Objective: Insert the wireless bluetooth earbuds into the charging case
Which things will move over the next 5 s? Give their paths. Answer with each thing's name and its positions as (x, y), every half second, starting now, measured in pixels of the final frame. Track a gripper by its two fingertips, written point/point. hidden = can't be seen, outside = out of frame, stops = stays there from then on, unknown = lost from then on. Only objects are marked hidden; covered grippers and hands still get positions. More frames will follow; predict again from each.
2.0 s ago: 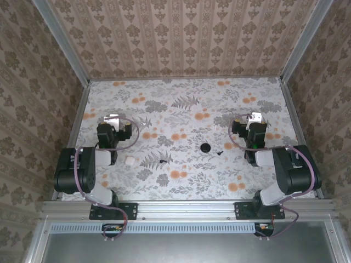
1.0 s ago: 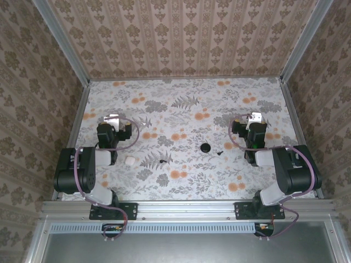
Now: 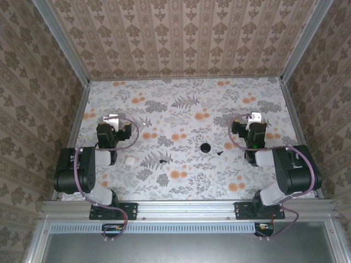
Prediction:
white charging case: (130, 161) (130, 161) (130, 161) (130, 161) (130, 161) (130, 161) hidden hidden (126, 148) stops
robot's left gripper: (107, 123)/(126, 124) (96, 120)/(115, 115) (105, 155)/(115, 147) (121, 166)/(132, 158) (117, 160)/(125, 153) (119, 165)/(121, 163) (131, 169)/(131, 169) (135, 153)/(135, 153) (119, 142)/(130, 137) (118, 149)/(130, 145) (122, 144)/(134, 144)
robot's right gripper: (238, 120)/(257, 122) (233, 105)/(253, 108) (187, 144)/(205, 140) (164, 160)/(181, 151) (166, 160)/(184, 152) (167, 159)/(185, 150) (170, 156)/(188, 147) (176, 152)/(195, 144) stops

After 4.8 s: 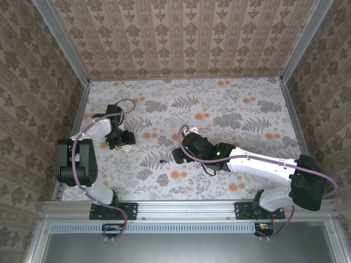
white charging case: (127, 148) (126, 148) (126, 148) (130, 147) (144, 144) (158, 141) hidden hidden (169, 132) (173, 128) (179, 122)
robot's left gripper: (120, 147)/(132, 144) (123, 143)/(135, 146) (122, 147)/(133, 150) (122, 148)/(130, 150) (135, 140)/(142, 138) (162, 141)/(168, 136) (161, 145)/(166, 139) (163, 144)/(167, 137) (161, 141)/(169, 132) (150, 115)/(157, 110) (168, 111)/(171, 118)
robot's right gripper: (177, 151)/(196, 144) (180, 154)/(199, 146) (181, 153)/(200, 146) (184, 153)/(203, 146) (184, 150)/(201, 147) (169, 150)/(183, 146) (161, 141)/(171, 140) (162, 140)/(167, 140) (164, 137)/(166, 137) (184, 117)/(186, 116) (183, 121)/(184, 119)

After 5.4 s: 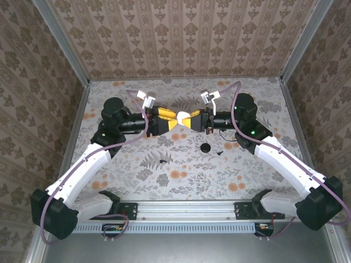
robot's left gripper: (175, 116)/(176, 122) (182, 121)/(182, 123) (180, 120)/(180, 120) (179, 120)/(179, 121) (178, 120)/(178, 121) (177, 118)/(178, 121) (177, 117)/(178, 121) (178, 118)/(178, 118) (178, 124)/(178, 124) (175, 124)/(175, 124) (175, 123)/(175, 123)
robot's right gripper: (183, 121)/(183, 119) (183, 121)/(183, 119) (183, 119)/(185, 114) (181, 112)/(184, 109) (180, 113)/(181, 111) (179, 112)/(180, 112) (179, 113)/(180, 112) (179, 112)/(180, 111) (182, 106)/(184, 106) (179, 116)/(183, 112) (180, 117)/(185, 113)

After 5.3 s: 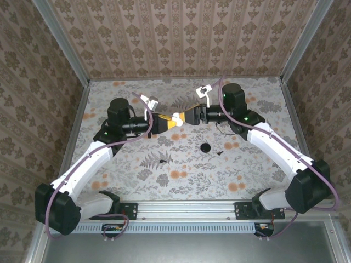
white charging case: (177, 119) (172, 118) (155, 118) (143, 121) (141, 124) (141, 125) (140, 125) (139, 125) (139, 125) (144, 128) (144, 127)
robot's left gripper: (174, 122)/(174, 123) (172, 123)/(172, 123) (152, 122)/(152, 122) (141, 126)/(141, 126) (140, 129)/(140, 129) (139, 129)/(139, 129) (138, 129)/(138, 129) (138, 130)/(138, 130) (138, 130)/(138, 130) (142, 132)/(142, 132) (143, 132)/(143, 132)
robot's right gripper: (180, 115)/(186, 112) (181, 109)/(188, 108) (182, 101)/(191, 103) (147, 115)/(159, 113) (140, 120)/(149, 117) (136, 120)/(144, 117) (136, 127)/(143, 124) (141, 126)/(144, 125) (159, 134)/(161, 133) (179, 145)/(185, 142) (175, 131)/(178, 130)

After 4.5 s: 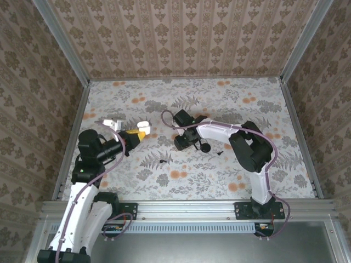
white charging case: (144, 128) (144, 127) (144, 128) (145, 129) (145, 130) (145, 130) (145, 130) (145, 129) (149, 130) (152, 130) (153, 131)
robot's left gripper: (142, 132)/(142, 132) (143, 132)/(143, 132) (143, 133)/(143, 133) (143, 134)/(143, 135) (143, 134)/(143, 134) (143, 134)/(143, 134) (144, 135)/(144, 135) (143, 134)/(144, 134) (146, 132)/(146, 132) (150, 135)/(150, 135) (151, 136)/(151, 136)
robot's right gripper: (180, 146)/(186, 142) (175, 131)/(178, 130) (181, 136)/(182, 136) (176, 138)/(177, 138) (175, 145)/(175, 144) (184, 146)/(185, 146) (183, 138)/(184, 137) (180, 138)/(188, 138) (178, 139)/(184, 140) (178, 138)/(183, 139) (175, 141)/(183, 142)

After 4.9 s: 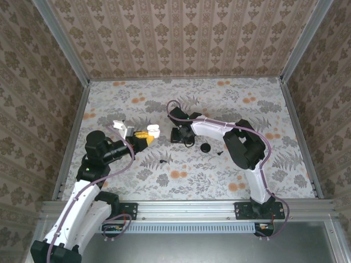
white charging case: (154, 131) (153, 133) (153, 133) (153, 134) (154, 133) (158, 130) (163, 127) (167, 123) (167, 121) (166, 119) (165, 118)
white earbud: hidden hidden hidden hidden hidden hidden hidden (177, 116) (172, 117) (169, 118) (168, 120)
robot's left gripper: (151, 136)/(151, 136) (151, 137)/(151, 137) (150, 137)/(150, 138) (150, 137)/(150, 137) (152, 138)/(152, 138) (161, 136)/(161, 136) (165, 133)/(165, 133) (165, 129)/(165, 129) (165, 127)/(165, 127) (164, 125)/(165, 125) (164, 124)/(165, 124)
robot's right gripper: (175, 141)/(183, 141) (175, 141)/(181, 141) (175, 141)/(179, 141) (176, 141)/(177, 140) (179, 130)/(181, 130) (177, 118)/(179, 118) (183, 113)/(184, 113) (179, 112)/(180, 111) (175, 113)/(176, 113) (171, 116)/(172, 116) (171, 117)/(172, 116)

